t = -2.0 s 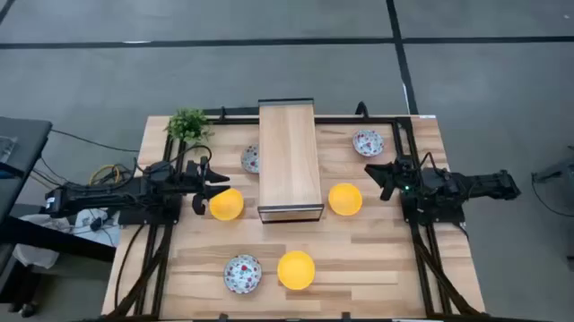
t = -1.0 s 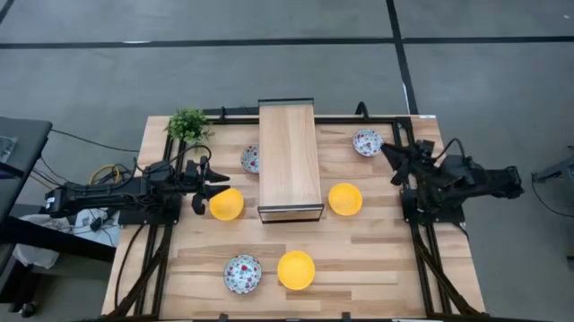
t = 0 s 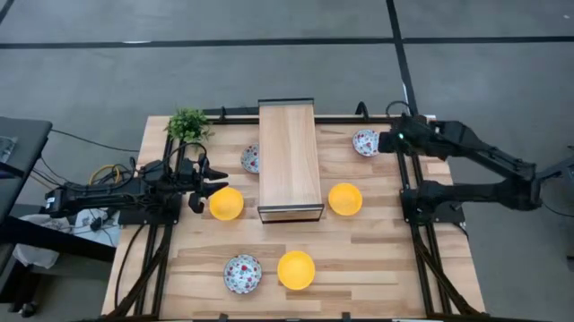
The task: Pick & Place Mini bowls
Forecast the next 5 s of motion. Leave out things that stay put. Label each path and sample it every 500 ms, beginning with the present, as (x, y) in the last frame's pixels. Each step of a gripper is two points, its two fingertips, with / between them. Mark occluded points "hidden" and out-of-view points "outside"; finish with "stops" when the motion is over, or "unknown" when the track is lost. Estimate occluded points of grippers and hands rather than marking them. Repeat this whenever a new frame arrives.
robot's right gripper: (393, 144)/(398, 144) (387, 139)/(394, 140) (375, 137)/(385, 139) (373, 141)/(383, 144) (367, 146)/(377, 150) (362, 143)/(370, 149) (356, 158)/(364, 165) (366, 149)/(373, 157) (372, 151)/(378, 158) (375, 151)/(379, 155) (374, 157)/(377, 161)

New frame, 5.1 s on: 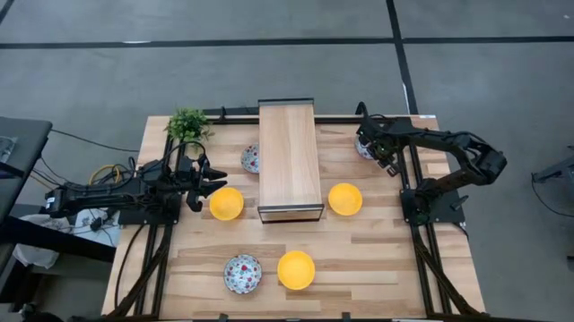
floral patterned mini bowl: (370, 146) (368, 144) (365, 141) (361, 136) (350, 126) (330, 134) (314, 148) (305, 162) (299, 169) (294, 174) (289, 179)
robot's left gripper: (228, 175)/(227, 182) (228, 175)/(227, 181) (228, 175)/(227, 181) (228, 174)/(227, 181) (225, 171)/(224, 178) (224, 161)/(222, 167) (237, 156)/(236, 162) (238, 156)/(238, 162) stops
robot's right gripper: (373, 157)/(377, 161) (373, 154)/(375, 157) (373, 153)/(373, 153) (374, 145)/(374, 145) (358, 132)/(358, 132) (336, 138)/(336, 138) (322, 147)/(322, 147) (319, 156)/(319, 156) (312, 163)/(312, 163) (306, 167)/(306, 167) (299, 170)/(299, 170)

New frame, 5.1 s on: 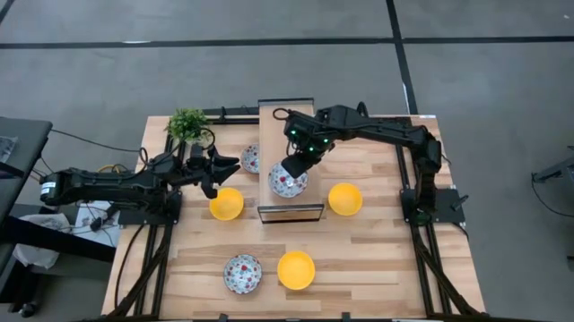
robot's right gripper: (299, 168)/(299, 168) (298, 166)/(298, 166) (297, 169)/(297, 169) (297, 171)/(297, 170) (296, 171)/(297, 170) (295, 172)/(299, 169) (308, 173)/(314, 168) (314, 163)/(320, 158) (320, 158)/(324, 154) (316, 167)/(320, 163) (309, 171)/(313, 168)

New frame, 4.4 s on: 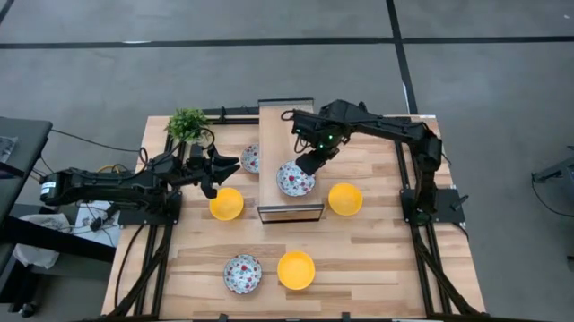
robot's right gripper: (316, 165)/(320, 162) (311, 171)/(316, 167) (309, 171)/(313, 168) (323, 165)/(327, 161) (325, 161)/(330, 158) (358, 173)/(363, 170) (362, 191)/(368, 189) (357, 195)/(362, 193) (356, 194)/(361, 192) (353, 198)/(358, 197) (356, 196)/(358, 196)

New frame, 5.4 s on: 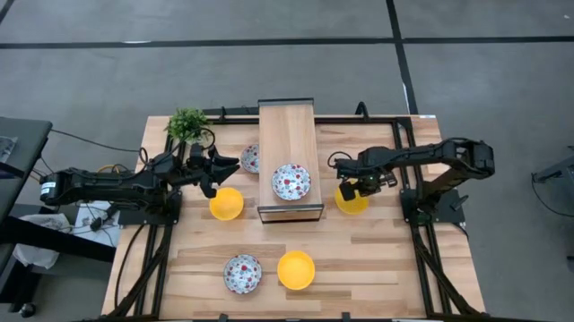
yellow mini bowl: (352, 199) (352, 180) (351, 174) (339, 161) (324, 146) (308, 130) (298, 118) (294, 118) (290, 120) (289, 124) (289, 126)
robot's right gripper: (365, 195)/(365, 195) (367, 176)/(367, 176) (366, 168)/(366, 168) (362, 170)/(362, 170) (342, 158)/(342, 158) (319, 125)/(319, 125) (311, 117)/(311, 117) (304, 114)/(304, 114) (301, 117)/(301, 117) (300, 120)/(300, 120) (301, 123)/(301, 123)

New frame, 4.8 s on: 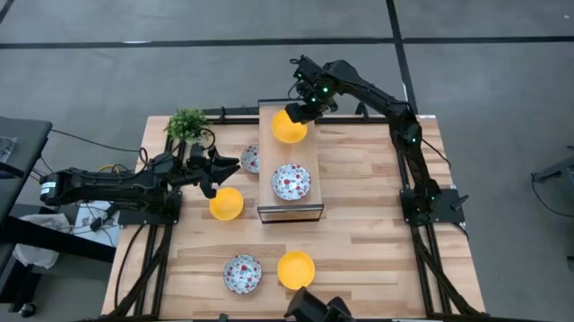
robot's right gripper: (301, 124)/(301, 124) (301, 123)/(301, 123) (301, 123)/(301, 123) (301, 122)/(302, 122) (300, 123)/(303, 122) (302, 120)/(305, 120) (328, 105)/(331, 103) (344, 102)/(346, 99) (334, 111)/(336, 109) (335, 140)/(336, 138) (355, 149)/(356, 147)

